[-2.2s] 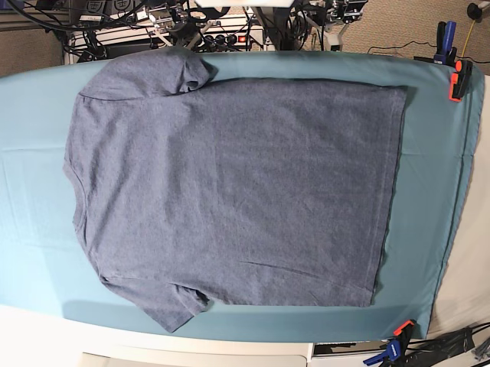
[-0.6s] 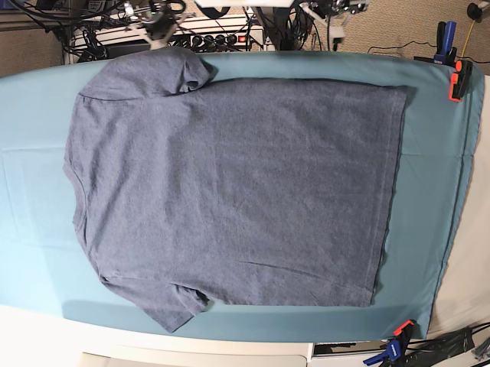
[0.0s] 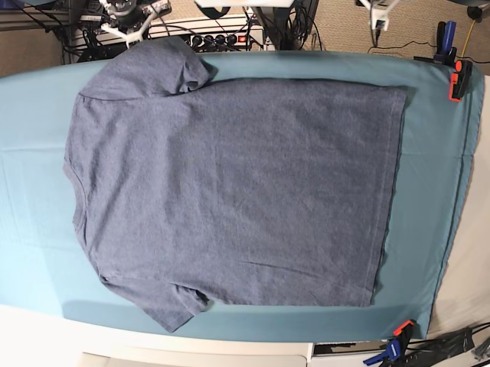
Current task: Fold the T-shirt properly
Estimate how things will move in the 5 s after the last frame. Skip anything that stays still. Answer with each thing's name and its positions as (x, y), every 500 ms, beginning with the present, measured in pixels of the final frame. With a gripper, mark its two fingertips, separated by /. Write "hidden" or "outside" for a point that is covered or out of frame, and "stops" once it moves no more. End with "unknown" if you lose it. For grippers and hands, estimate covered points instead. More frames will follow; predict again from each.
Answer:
robot's left gripper: (365, 3)/(361, 3) outside outside (339, 9)/(337, 6) (346, 68)/(343, 64) (382, 91)/(378, 84) (417, 121)/(414, 115) (449, 110)/(447, 104) (417, 82)/(415, 76) (403, 82)/(401, 77) (403, 89)/(400, 83)
robot's right gripper: (147, 32)/(145, 33) (136, 6)/(134, 6) outside (92, 41)/(90, 42) (103, 69)/(102, 70) (92, 78)/(92, 79) (93, 66)/(93, 67) (92, 69)/(91, 70) (91, 80)/(91, 81) (77, 73)/(73, 80) (61, 78)/(55, 85)

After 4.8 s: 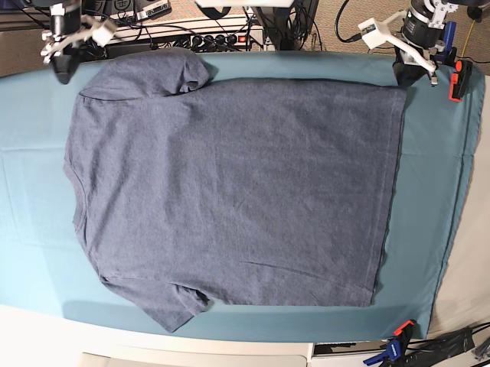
robot's left gripper: (403, 89)/(401, 83) (402, 89)/(400, 83) (403, 89)/(400, 83) (402, 88)/(400, 82) (402, 88)/(400, 82) (402, 88)/(400, 82) (403, 88)/(400, 82) (402, 87)/(395, 70) (391, 87)/(385, 70) (407, 104)/(400, 89) (391, 97)/(383, 82)
robot's right gripper: (60, 70)/(55, 78) (64, 79)/(58, 86) (67, 68)/(62, 76) (76, 67)/(71, 76) (85, 64)/(80, 73) (105, 58)/(102, 66) (107, 62)/(107, 62) (113, 66)/(113, 67) (114, 77)/(113, 78) stops

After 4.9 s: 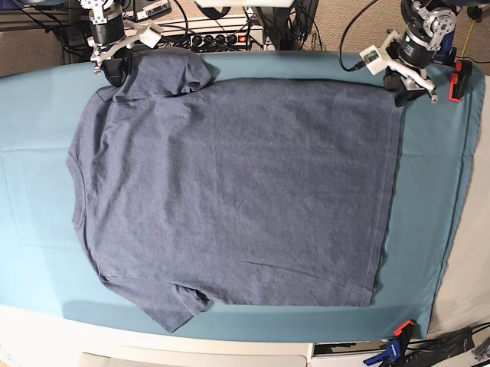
blue-grey T-shirt: (230, 187) (230, 187) (230, 188) (231, 187) (234, 184) (236, 181) (236, 175) (235, 169) stops
robot's left gripper: (395, 100)/(387, 85) (376, 95)/(370, 82) (378, 90)/(376, 86) (398, 92)/(398, 91) (395, 83)/(395, 82) (390, 86)/(390, 85) (388, 73)/(388, 72) (392, 72)/(391, 71) (391, 67)/(390, 66) stops
robot's right gripper: (114, 78)/(114, 78) (114, 77)/(114, 78) (114, 77)/(114, 78) (106, 80)/(106, 80) (103, 75)/(103, 75) (93, 64)/(93, 64) (91, 50)/(91, 51) (90, 31)/(90, 32) (92, 27)/(92, 27) (89, 35)/(82, 49) (102, 39)/(96, 51)

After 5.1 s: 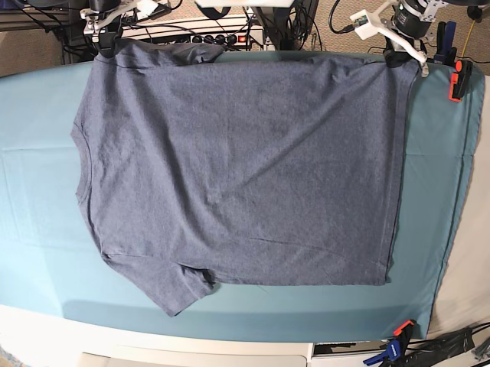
blue-grey T-shirt: (236, 167) (236, 167) (236, 167) (237, 166) (237, 165) (238, 161) (238, 158) (238, 151) (238, 146) (236, 157) (234, 165)
robot's left gripper: (390, 67)/(390, 66) (390, 67)/(389, 66) (390, 67)/(389, 66) (390, 68)/(390, 67) (394, 68)/(393, 66) (397, 70)/(396, 69) (396, 55)/(395, 54) (400, 52)/(399, 51) (401, 48)/(401, 47) (398, 82)/(397, 80) (394, 121)/(393, 119)
robot's right gripper: (105, 39)/(100, 52) (108, 43)/(105, 54) (110, 50)/(110, 50) (118, 47)/(117, 48) (114, 35)/(113, 35) (112, 31)/(111, 32) (105, 35)/(105, 36) (98, 28)/(97, 29) (98, 23)/(98, 24) (100, 78)/(100, 78) (110, 127)/(109, 128)

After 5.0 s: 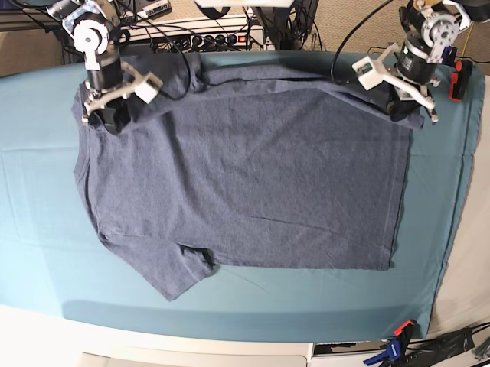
blue-grey T-shirt: (234, 165) (233, 170) (232, 176) (231, 180) stops
robot's left gripper: (394, 121)/(393, 119) (393, 136)/(392, 135) (402, 147)/(401, 146) (398, 146)/(398, 144) (394, 141)/(394, 140) (397, 147)/(391, 134) stops
robot's right gripper: (110, 127)/(109, 128) (126, 144)/(125, 145) (115, 153)/(115, 154) (118, 157)/(117, 158) (120, 164)/(119, 165) (116, 166)/(112, 170) (100, 167)/(90, 175) (94, 158)/(84, 166) (115, 59)/(112, 73) (115, 74)/(109, 87) (107, 81)/(101, 93)

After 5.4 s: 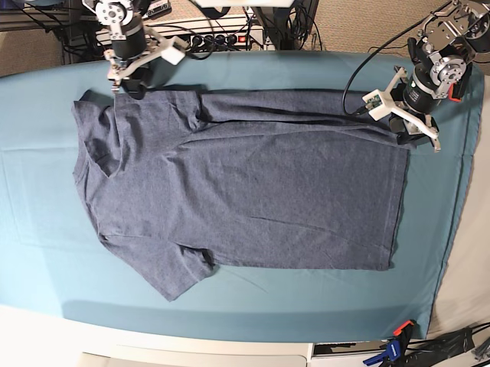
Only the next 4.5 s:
robot's right gripper: (137, 79)/(132, 91) (122, 82)/(117, 94) (120, 93)/(119, 95) (119, 127)/(118, 128) (154, 169)/(153, 170) (173, 171)/(159, 181) (152, 170)/(137, 179) (110, 119)/(101, 130) (92, 93)/(84, 106) (87, 86)/(78, 98)

